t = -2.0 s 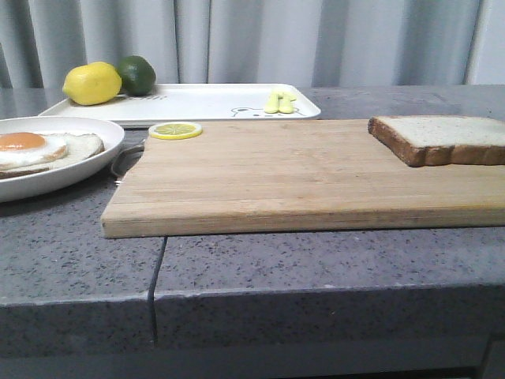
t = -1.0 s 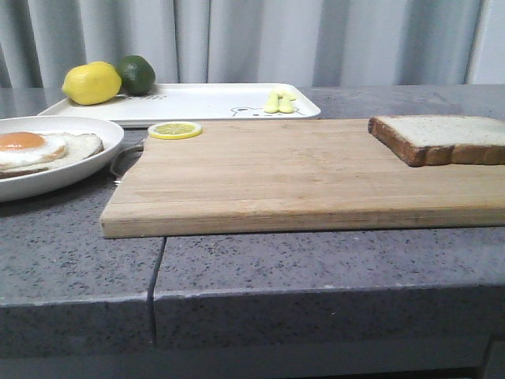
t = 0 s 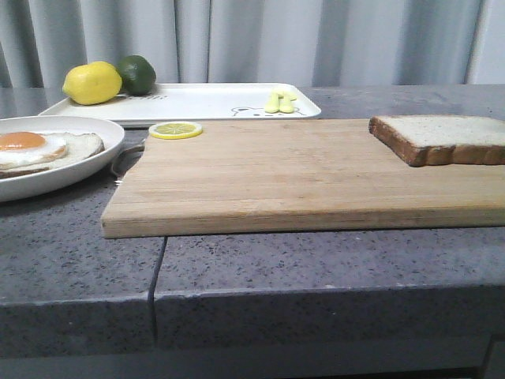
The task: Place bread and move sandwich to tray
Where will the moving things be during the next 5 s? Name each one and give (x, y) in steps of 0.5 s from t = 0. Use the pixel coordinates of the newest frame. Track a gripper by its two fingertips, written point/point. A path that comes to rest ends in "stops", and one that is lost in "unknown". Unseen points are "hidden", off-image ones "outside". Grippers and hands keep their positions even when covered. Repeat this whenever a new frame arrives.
bread slice with brown crust: (447, 140) (447, 140) (447, 140) (447, 140) (447, 138) (448, 136) (448, 134) (410, 90) (372, 45) (335, 1) (151, 2)

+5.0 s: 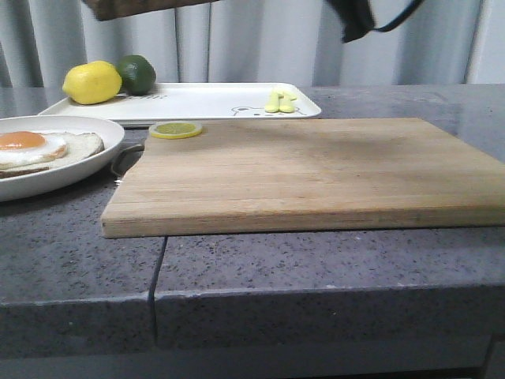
bread slice with brown crust: (151, 2) (95, 55) (39, 108) (44, 118) (43, 120) stops
robot's right gripper: outside (124, 64)/(125, 66) (103, 96)/(104, 98) (110, 107)/(112, 108) (96, 99)/(115, 119) outside outside outside outside stops

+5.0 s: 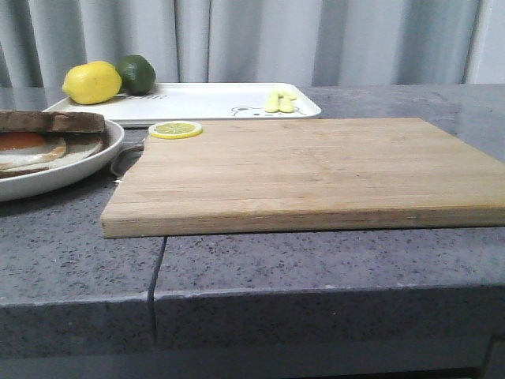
bread slice with brown crust: (39, 122) (41, 122) (43, 122) (43, 122) (53, 110) (71, 24) hidden (170, 10) (193, 49) (193, 71) (192, 74)
round white plate: (24, 158) (24, 158) (26, 158) (26, 158) (39, 147) (65, 60) (98, 12) (166, 39) (189, 73) (188, 95) (187, 97)
fried egg: (21, 148) (21, 148) (23, 148) (23, 148) (39, 135) (61, 43) hidden (171, 28) (193, 64) (192, 86) (191, 88)
bread slice with brown crust: (33, 158) (34, 158) (36, 158) (36, 158) (48, 145) (68, 56) hidden (170, 36) (193, 71) (192, 92) (191, 94)
robot's left gripper: outside outside outside outside outside outside outside (108, 42)/(109, 41) (138, 81)/(139, 80) (138, 99)/(139, 98) (136, 102)/(137, 101)

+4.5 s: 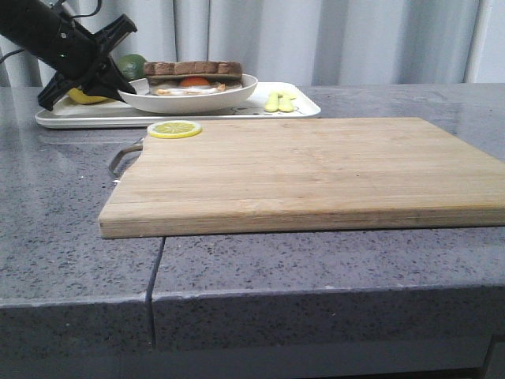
robot's left gripper: (138, 99)/(139, 98) (136, 102)/(137, 101) (135, 102)/(137, 100) (127, 106)/(143, 92) (118, 71)/(137, 60) outside outside outside outside outside outside

